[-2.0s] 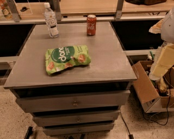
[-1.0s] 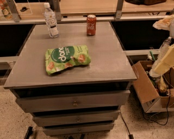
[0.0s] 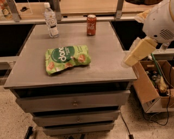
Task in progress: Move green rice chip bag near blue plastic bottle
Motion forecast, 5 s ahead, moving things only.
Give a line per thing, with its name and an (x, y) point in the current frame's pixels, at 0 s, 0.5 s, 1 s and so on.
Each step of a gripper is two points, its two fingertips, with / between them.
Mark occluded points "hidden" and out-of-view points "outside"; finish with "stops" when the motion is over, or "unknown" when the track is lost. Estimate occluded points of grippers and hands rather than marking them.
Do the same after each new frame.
green rice chip bag: (67, 59) (67, 59) (67, 59) (67, 59) (67, 59) (67, 59) (67, 59) (67, 59) (67, 59) (66, 59) (61, 59)
robot gripper with yellow fingers: (124, 65)/(135, 18) (113, 64)/(127, 20) (106, 63)/(120, 21) (102, 63)/(116, 22) (97, 67)/(112, 28) (90, 71)/(106, 35) (82, 74)/(100, 42) (77, 73)/(94, 42) (73, 72)/(88, 42) (72, 71)/(84, 45) (72, 65)/(79, 49)

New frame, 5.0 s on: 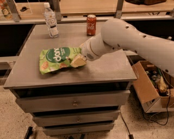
green rice chip bag: (61, 59) (58, 62) (59, 62) (62, 58) (60, 51) (56, 45) (52, 41) (50, 38) (48, 36) (48, 37) (48, 38)
robot gripper with yellow fingers: (72, 65)/(79, 49) (71, 66)/(76, 52) (71, 65)/(77, 52) (72, 59)/(77, 47) (69, 51)/(74, 40) (64, 46)/(70, 35) (60, 41)/(65, 32) (57, 37)/(63, 29) (55, 36)/(60, 27) stops

